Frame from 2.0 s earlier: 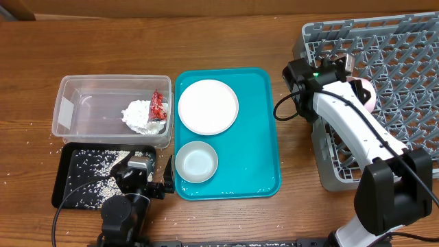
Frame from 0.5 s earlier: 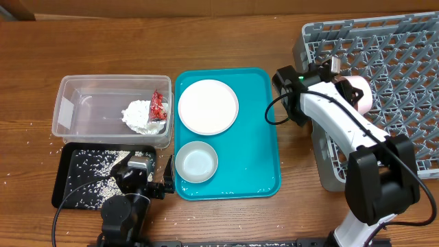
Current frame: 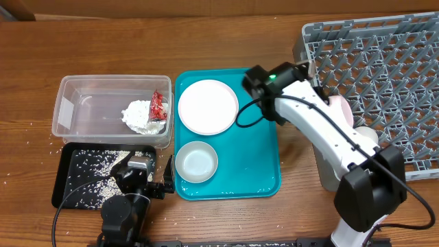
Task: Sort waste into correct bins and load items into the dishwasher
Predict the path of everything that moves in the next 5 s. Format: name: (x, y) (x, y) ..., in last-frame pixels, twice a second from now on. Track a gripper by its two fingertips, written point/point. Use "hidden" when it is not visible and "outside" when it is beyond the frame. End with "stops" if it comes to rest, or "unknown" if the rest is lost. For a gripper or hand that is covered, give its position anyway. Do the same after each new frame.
pink bowl: (338, 115) (337, 116) (336, 117) hidden (336, 117) (336, 118) (338, 121) (342, 123) stops
light grey bowl: (196, 162) (196, 162) (202, 165) hidden (376, 40) (358, 55) (342, 69) (333, 79) (328, 84) stops
pale pink plate: (208, 107) (208, 107) (208, 107) (208, 107) (208, 107) (208, 107) (208, 107) (208, 107) (208, 107) (208, 107) (223, 106)
white cup: (364, 142) (364, 142) (364, 142) hidden (364, 142) (364, 142) (366, 143) (371, 146) stops
robot's right gripper: (316, 105)/(327, 103) (211, 152)/(226, 150) (222, 169)/(222, 169) (306, 83)/(306, 83) (386, 57)/(386, 57) (370, 70)/(370, 70) (342, 77)/(350, 75) (312, 91)/(332, 83) (220, 103)/(241, 102) (228, 116)/(242, 118) (245, 119)/(245, 119)

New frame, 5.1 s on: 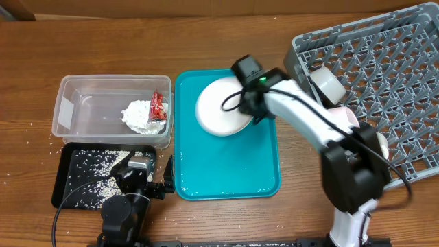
pale pink plate: (225, 106) (316, 46) (352, 46) (374, 60) (361, 65) (361, 68) (365, 68) stops
robot's right gripper: (254, 112)/(254, 112) (353, 54)/(354, 54) (411, 60)/(411, 60) (391, 66)/(392, 66) (368, 64)/(372, 64) (333, 72)/(348, 66) (273, 101)/(288, 99) (216, 127)/(250, 114) (286, 134)/(330, 111) (311, 106)/(353, 97) (304, 146)/(341, 133)

